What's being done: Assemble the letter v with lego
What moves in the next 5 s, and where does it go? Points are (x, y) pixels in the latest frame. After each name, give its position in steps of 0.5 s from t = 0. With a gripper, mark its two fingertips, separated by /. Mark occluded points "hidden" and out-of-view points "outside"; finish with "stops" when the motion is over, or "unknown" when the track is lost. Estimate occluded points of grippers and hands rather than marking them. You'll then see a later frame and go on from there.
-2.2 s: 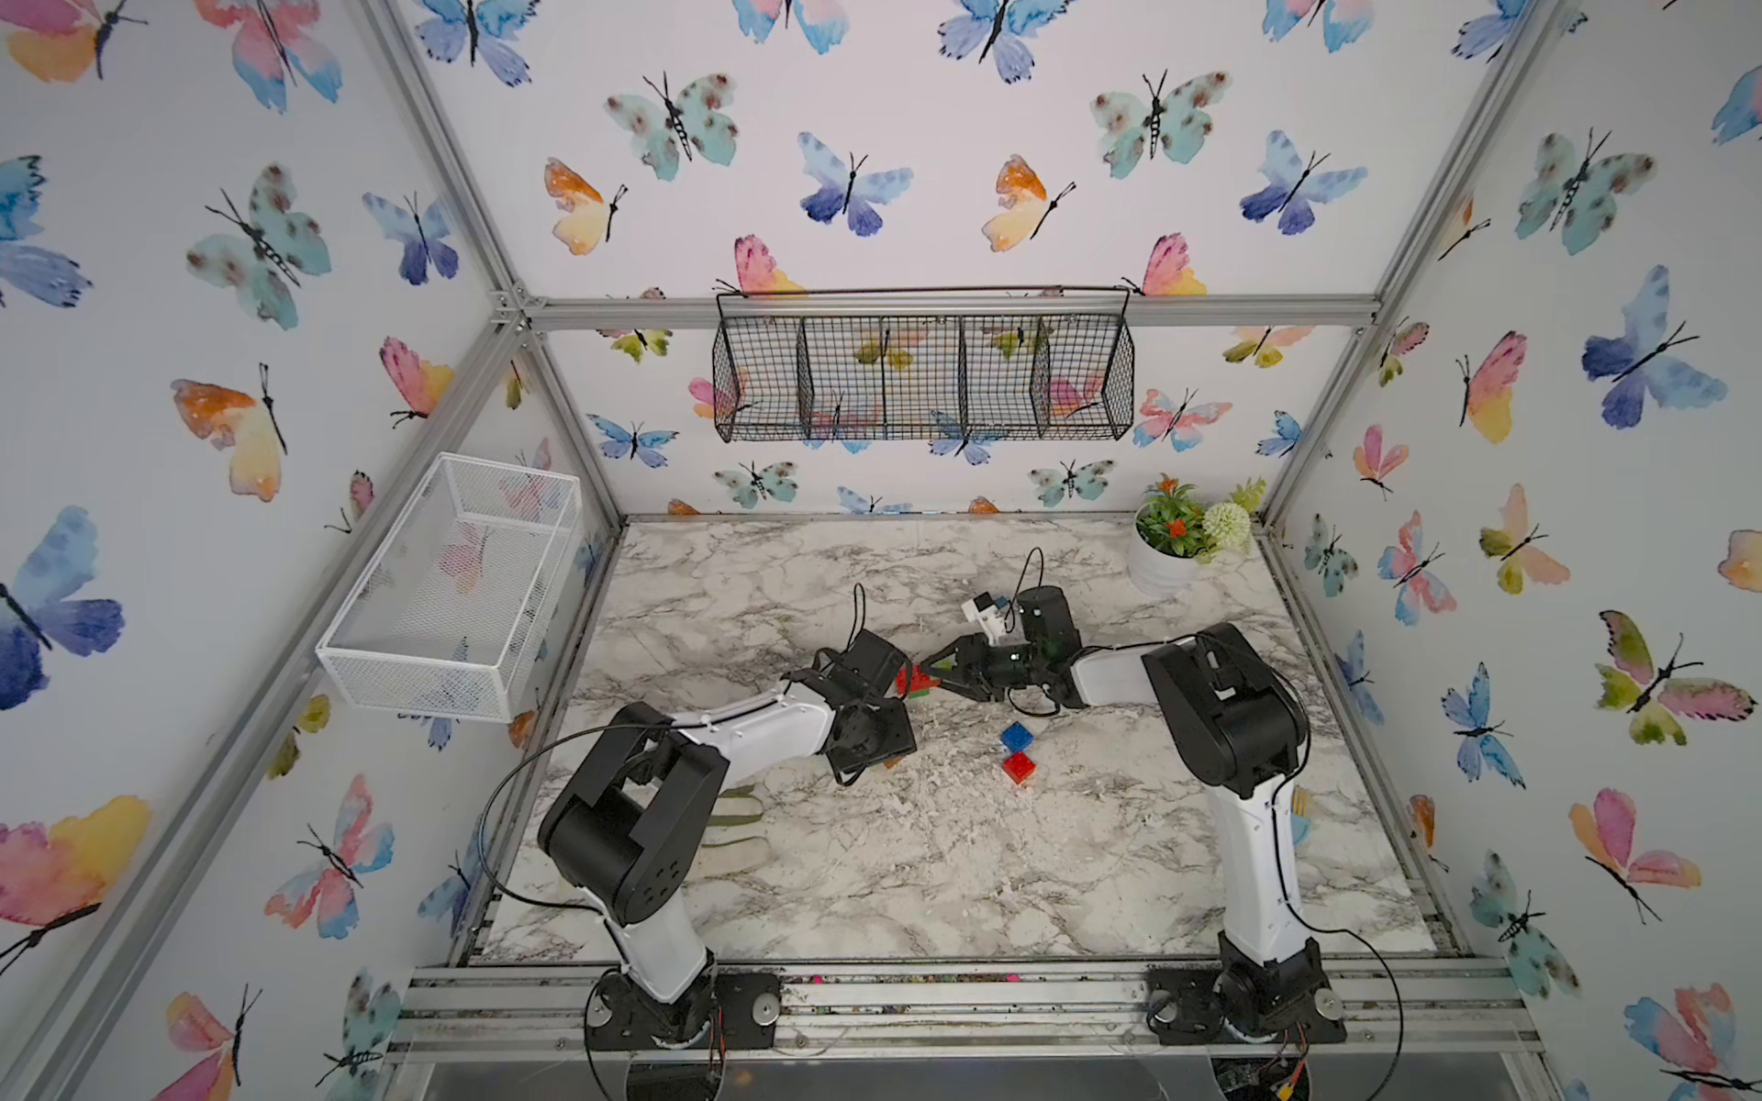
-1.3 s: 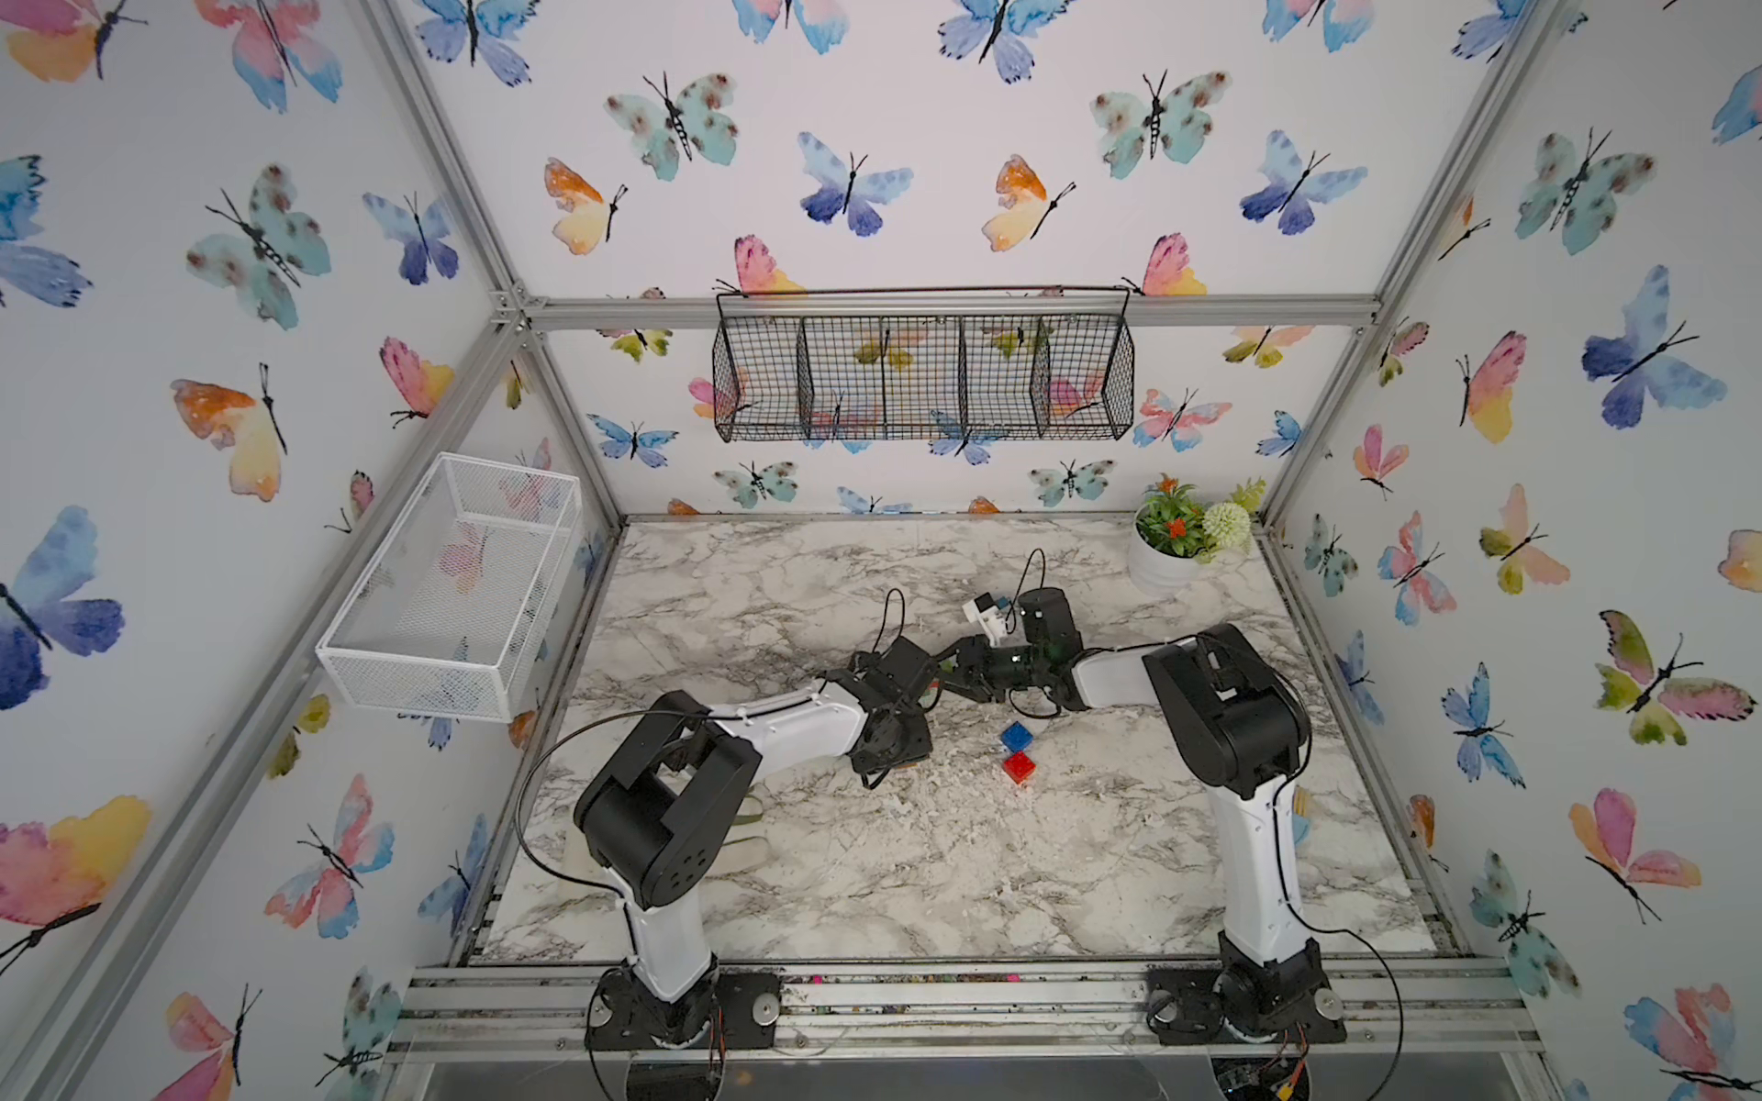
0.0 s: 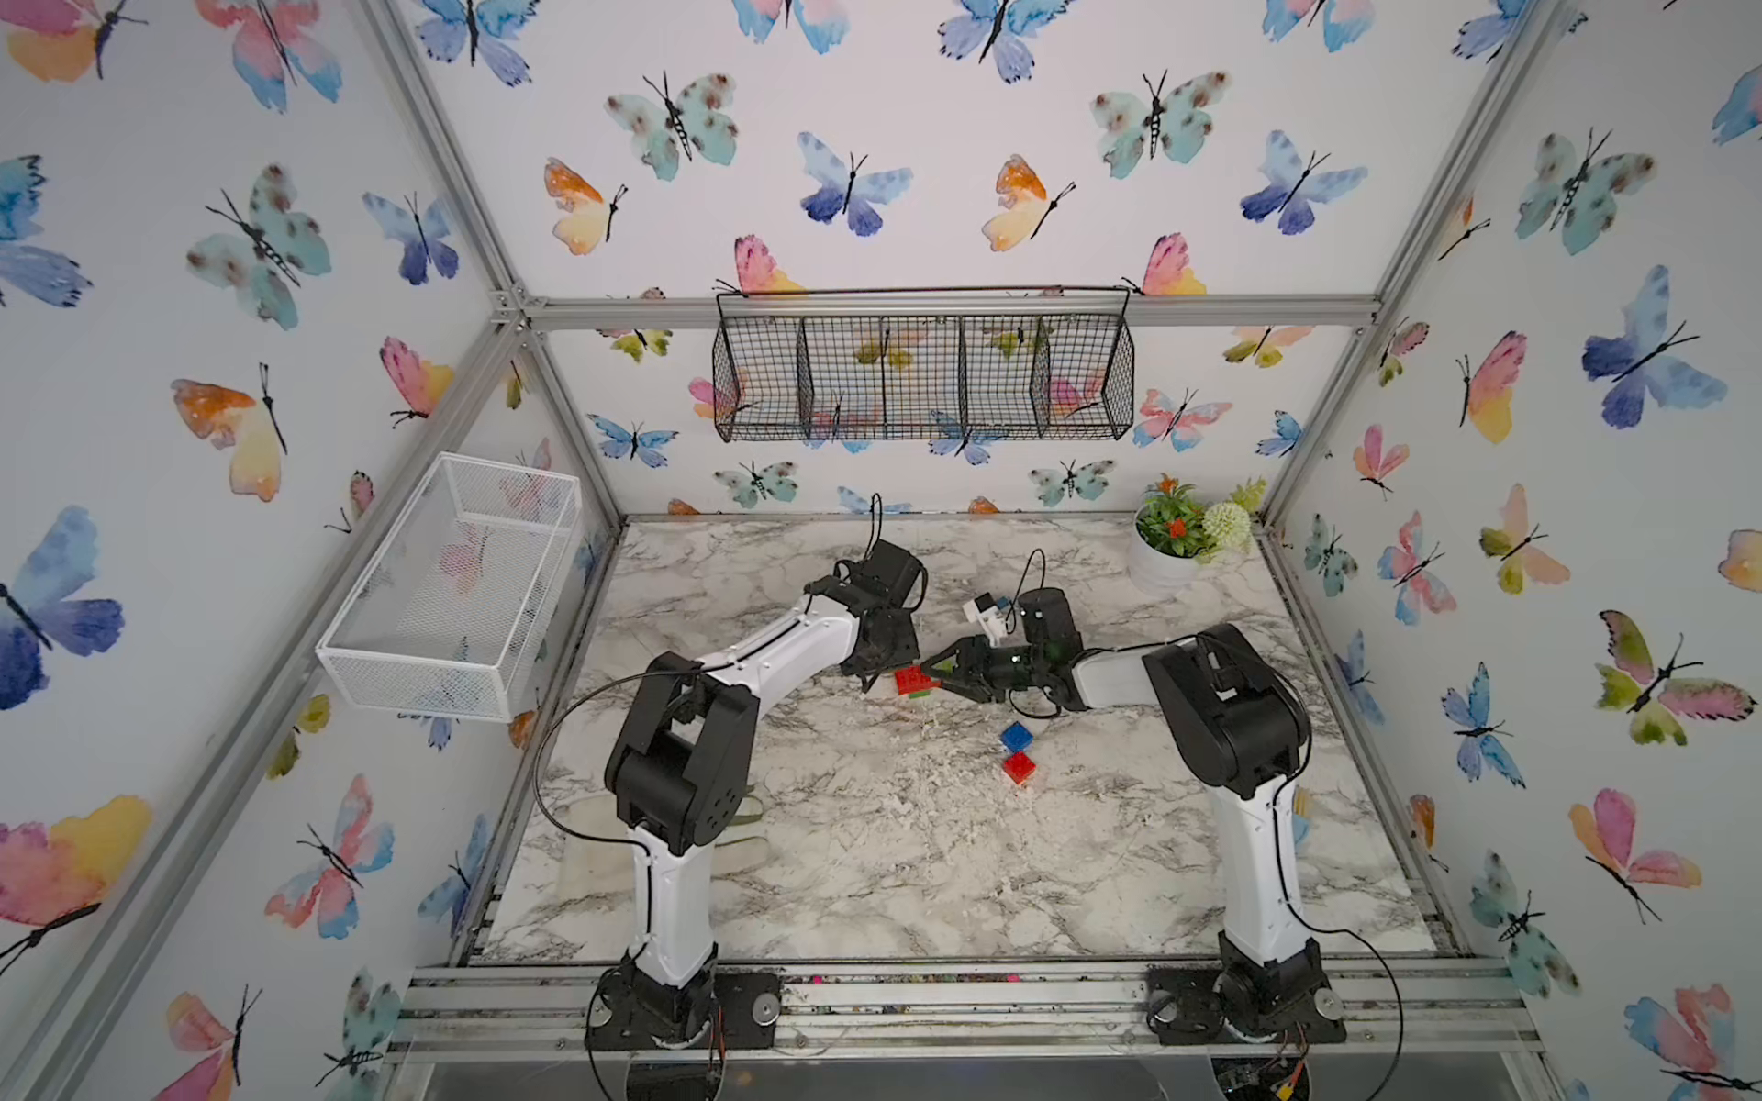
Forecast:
robot's left gripper: (879, 660)/(899, 655) (883, 673)/(903, 667) (884, 672)/(904, 666) (888, 675)/(908, 669) (886, 675)/(906, 669) (884, 675)/(904, 669) (882, 676)/(901, 670) (881, 678)/(900, 672) (882, 676)/(903, 669) (862, 660)/(913, 643) (858, 692)/(891, 655)

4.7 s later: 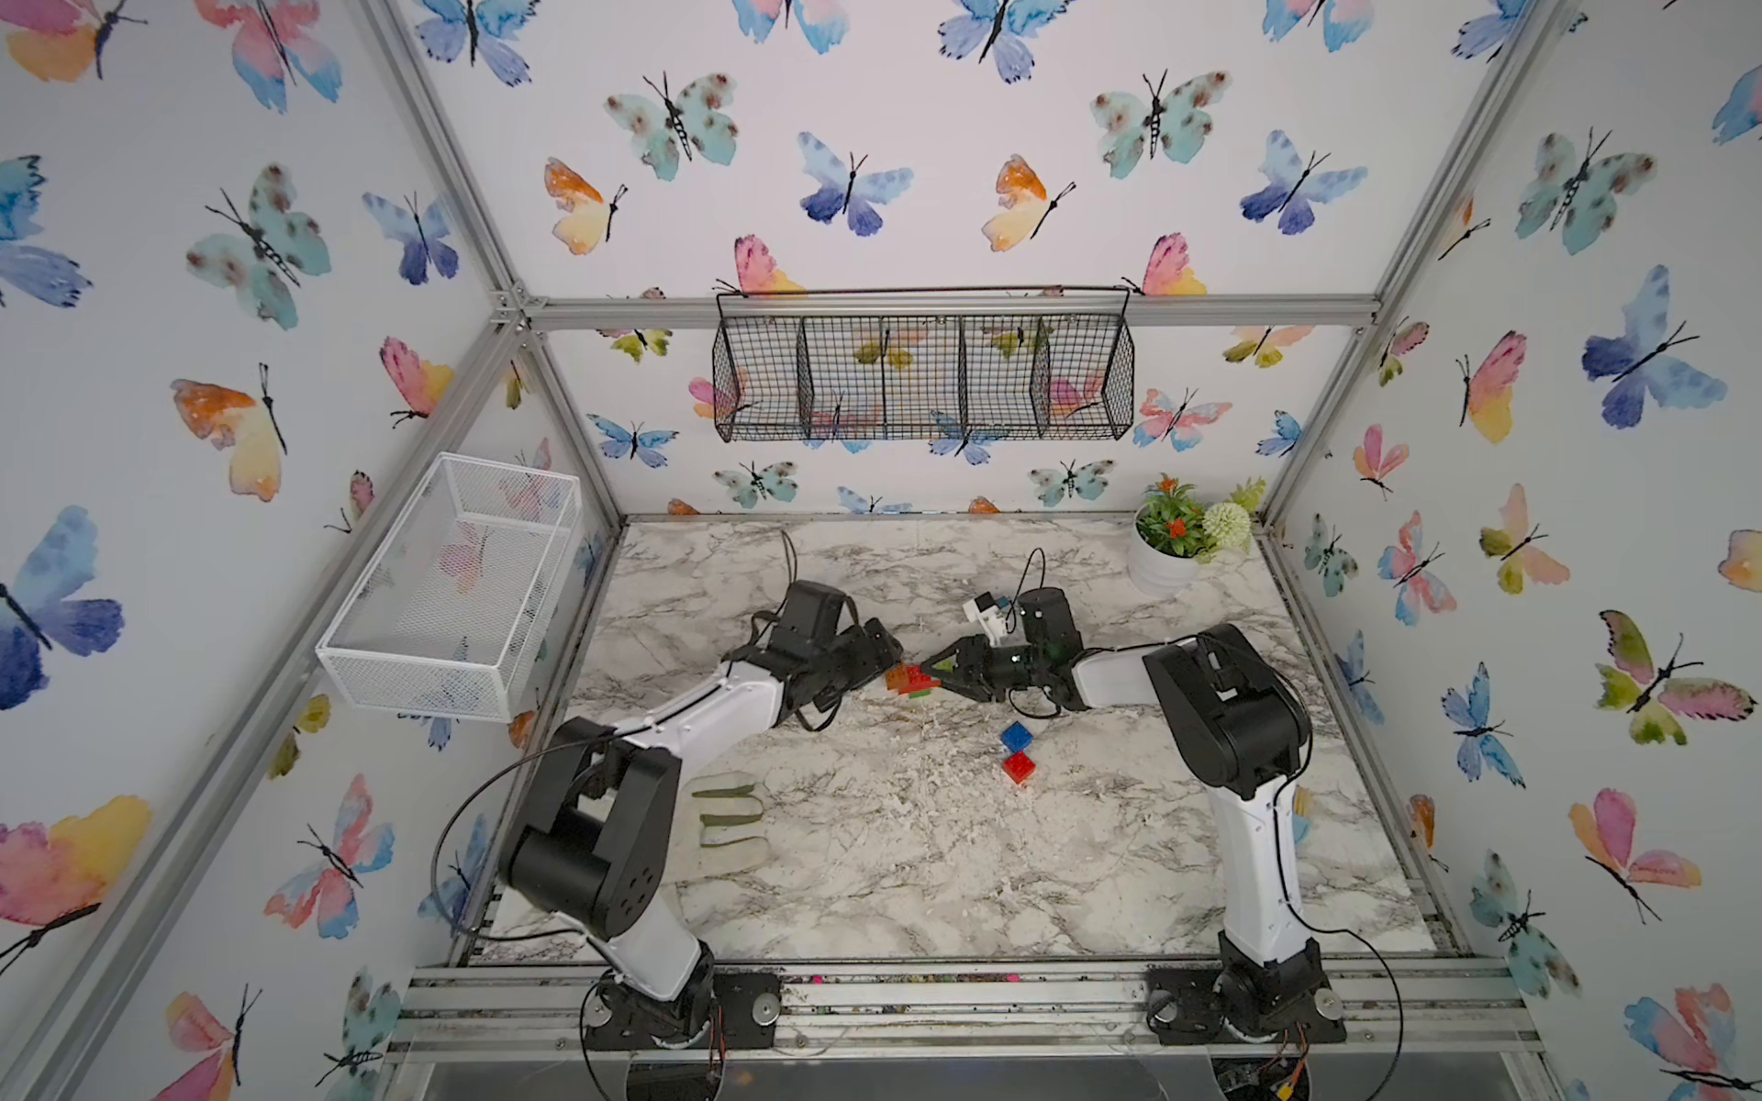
robot's left gripper: (854, 679)/(902, 648) (877, 709)/(897, 670) (892, 696)/(904, 663) (898, 699)/(909, 666) (902, 691)/(909, 663) (904, 684)/(909, 667) (905, 682)/(911, 664) (904, 682)/(911, 663) (895, 694)/(901, 670) (889, 702)/(895, 675) (881, 707)/(893, 665)
robot's right gripper: (924, 669)/(936, 680) (925, 669)/(937, 680) (925, 669)/(937, 680) (925, 669)/(937, 680) (925, 669)/(937, 680) (925, 669)/(937, 680) (925, 668)/(937, 679) (926, 668)/(938, 679) (934, 646)/(958, 655) (963, 650)/(994, 635) (968, 661)/(999, 644)

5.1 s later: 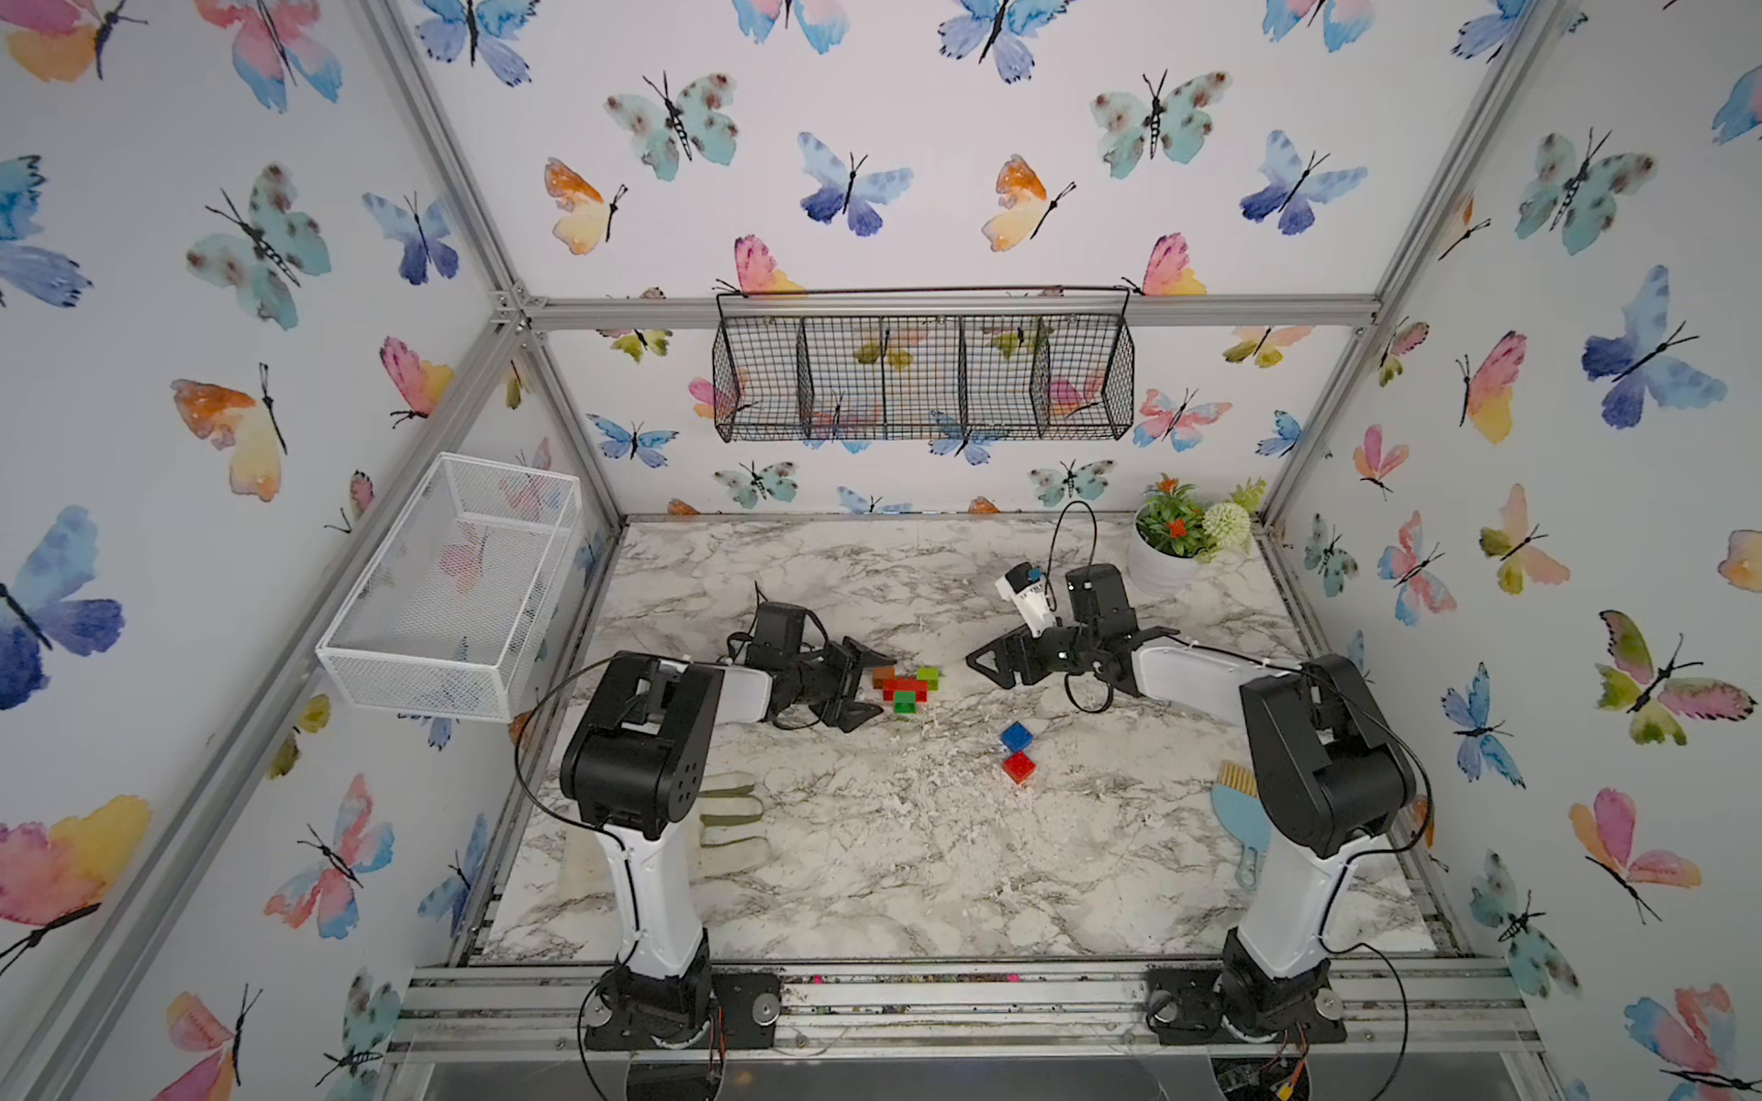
robot's left gripper: (879, 707)/(892, 661) (830, 681)/(863, 634) (780, 661)/(823, 622) (769, 665)/(814, 628) (772, 659)/(816, 622) (776, 664)/(819, 627) (798, 655)/(846, 625) (800, 655)/(848, 626) (798, 657)/(847, 627) (797, 658)/(846, 628) (811, 651)/(850, 618)
robot's right gripper: (968, 661)/(999, 644) (943, 678)/(970, 648) (899, 630)/(916, 604) (878, 652)/(903, 641) (891, 680)/(918, 674) (896, 662)/(934, 651) (980, 732)/(1022, 726) (983, 735)/(1026, 730) (988, 740)/(1022, 730) (1009, 745)/(1032, 735) (973, 678)/(990, 670)

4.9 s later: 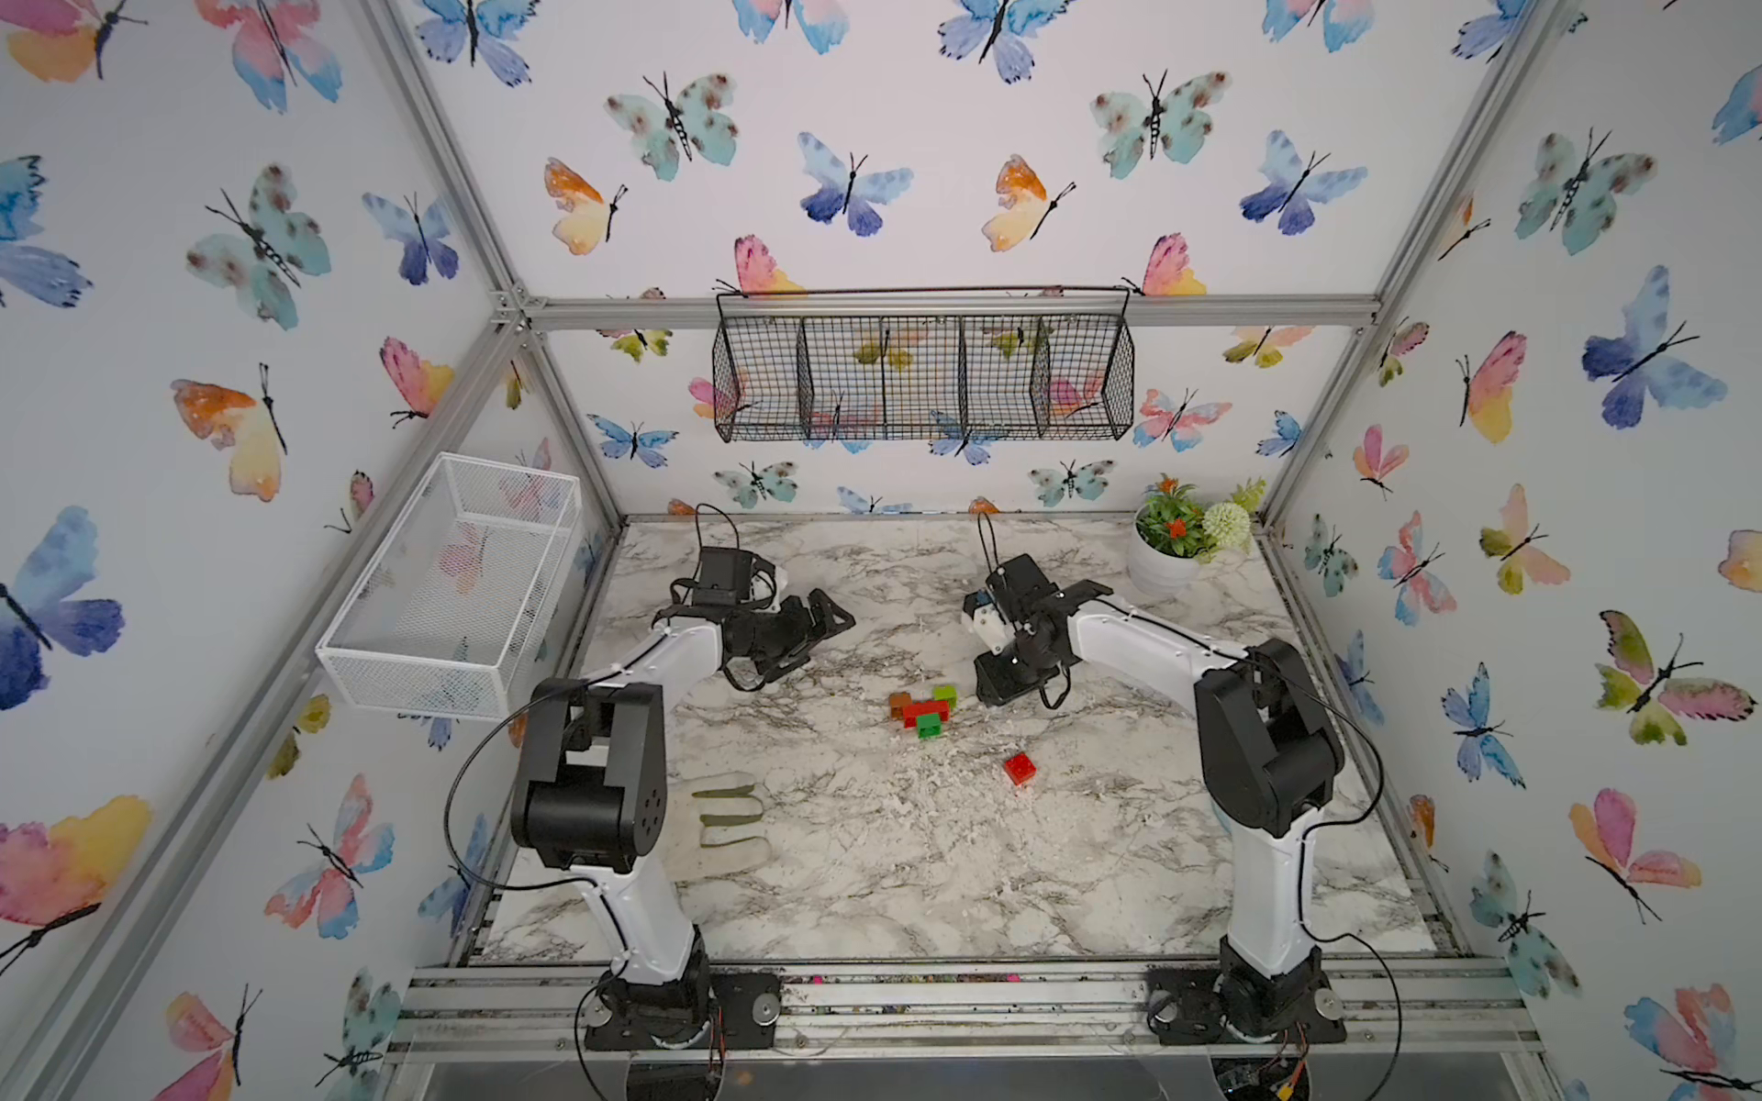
blue lego brick: hidden (959, 638) (941, 633) (938, 633) (931, 632) (898, 642) stops
robot's left gripper: (810, 654)/(851, 620) (827, 628)/(859, 605) (891, 626)/(928, 619) (922, 636)/(952, 629) (940, 635)/(950, 632) (875, 630)/(885, 623) (870, 648)/(879, 639) (869, 653)/(893, 630) (797, 618)/(835, 583) (763, 657)/(801, 624) (769, 662)/(807, 630)
robot's right gripper: (982, 696)/(1000, 688) (945, 633)/(950, 615) (937, 650)/(934, 627) (937, 650)/(934, 627) (938, 647)/(938, 626) (950, 654)/(962, 611) (964, 652)/(987, 627) (963, 665)/(984, 641) (929, 656)/(945, 626) (888, 669)/(899, 636) (887, 669)/(895, 647)

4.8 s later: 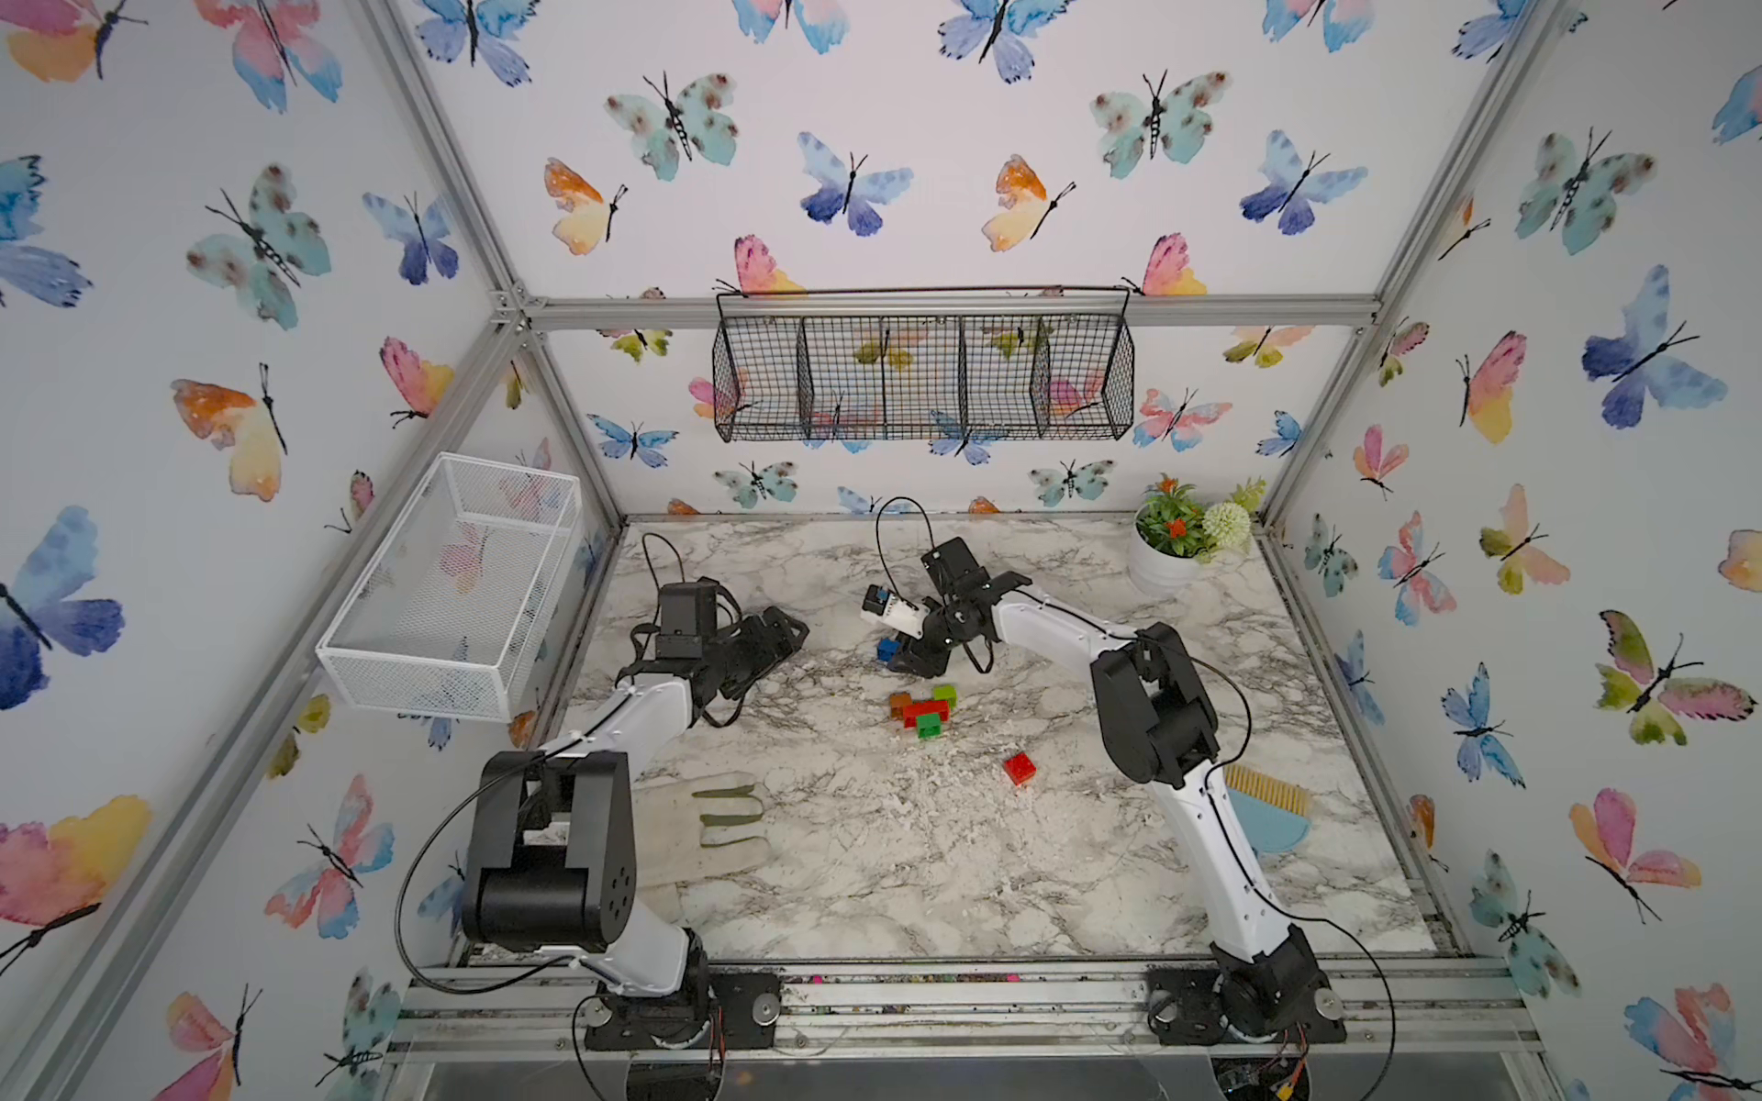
blue lego brick: (889, 650) (889, 650) (924, 641) (952, 647) (963, 667) (961, 675) stops
robot's left gripper: (767, 660)/(806, 629) (773, 661)/(810, 631) (777, 668)/(815, 639) (815, 680)/(851, 660) (851, 721)/(870, 713) (870, 736)/(889, 729) (875, 727)/(895, 720) (879, 718)/(898, 711) stops
robot's right gripper: (887, 670)/(895, 644) (885, 663)/(891, 645) (894, 656)/(900, 643) (971, 661)/(976, 647) (962, 676)/(964, 661) (961, 686)/(962, 671) (963, 696)/(962, 676) (962, 690)/(963, 674) (956, 695)/(956, 673) (960, 705)/(958, 670) (959, 718)/(960, 675)

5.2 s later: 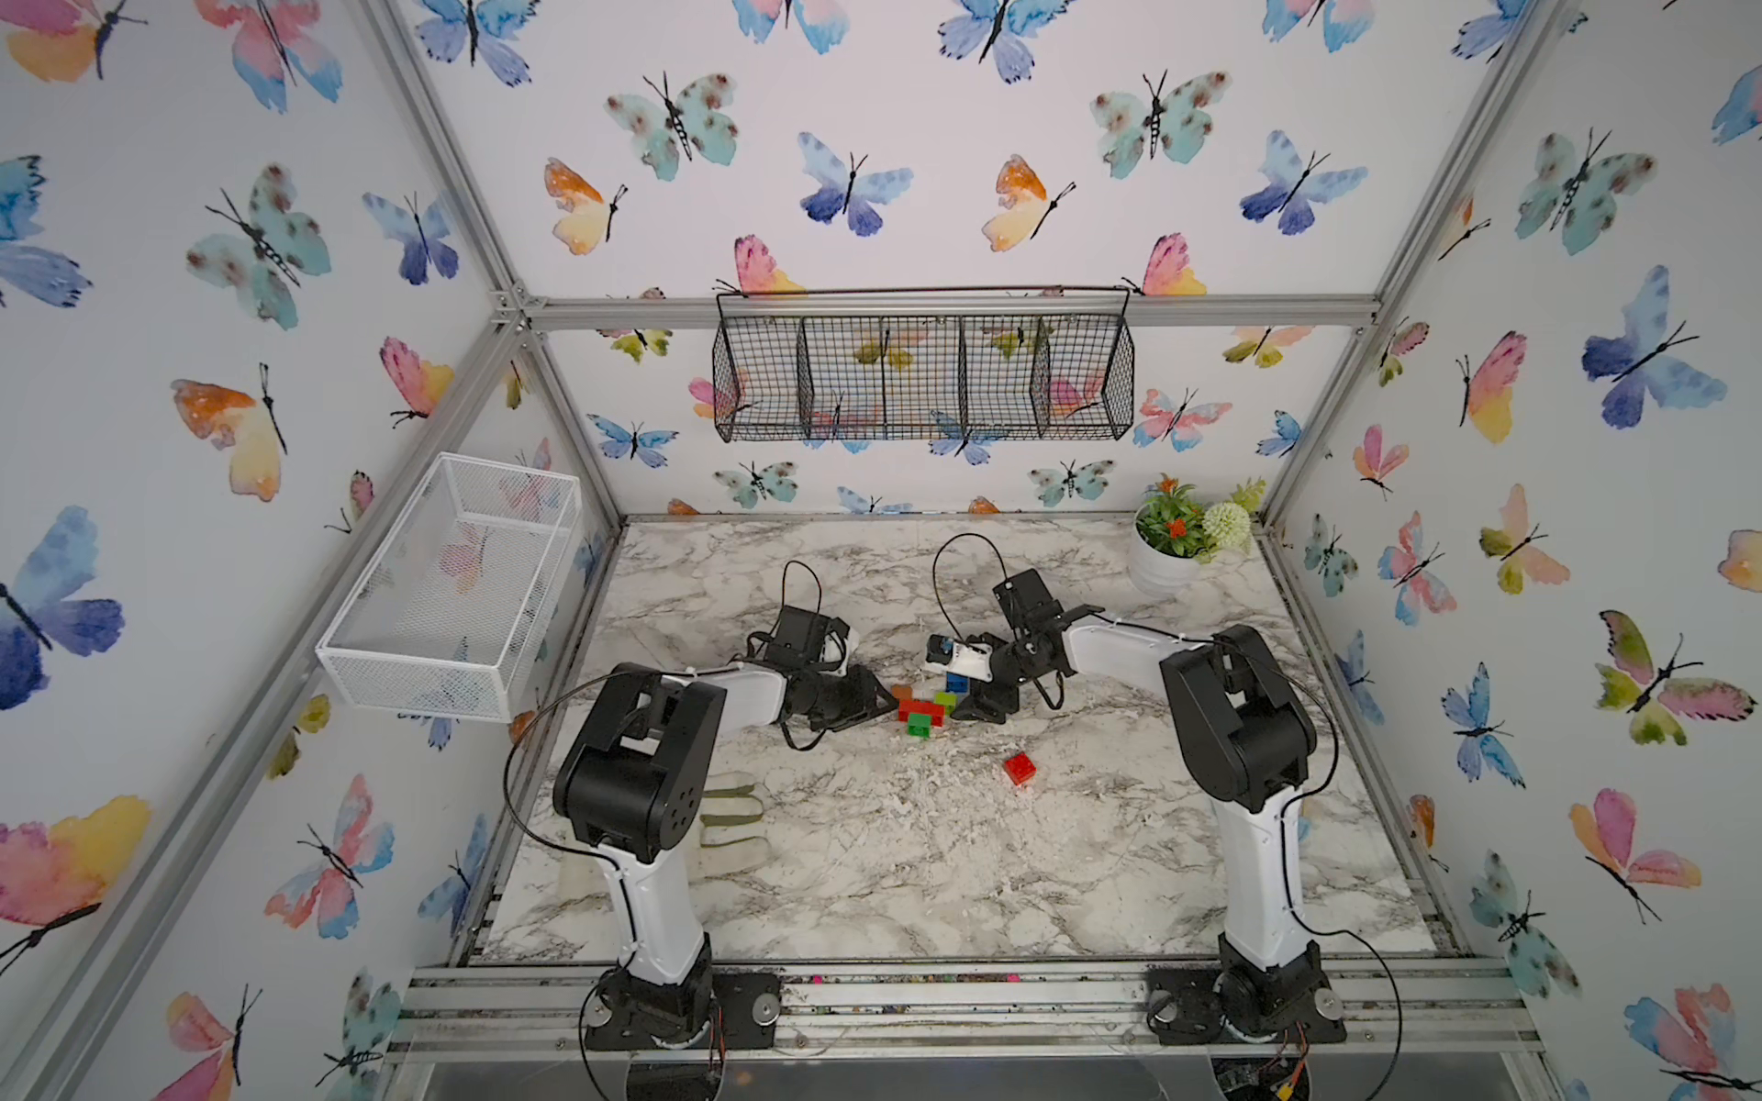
robot's left gripper: (875, 712)/(893, 704) (874, 711)/(892, 704) (871, 710)/(890, 702) (868, 708)/(886, 700) (866, 706)/(883, 699) (865, 706)/(882, 698) (862, 706)/(882, 698) (861, 707)/(881, 699) (861, 707)/(881, 699) (859, 708)/(880, 699) (839, 712)/(873, 697)
robot's right gripper: (953, 717)/(955, 673) (951, 710)/(951, 675) (951, 714)/(950, 677) (946, 709)/(945, 675) (944, 710)/(942, 683) (942, 709)/(940, 682) (942, 708)/(942, 673) (941, 700)/(943, 668) (942, 699)/(942, 672) (942, 702)/(943, 669) (960, 666)/(987, 628)

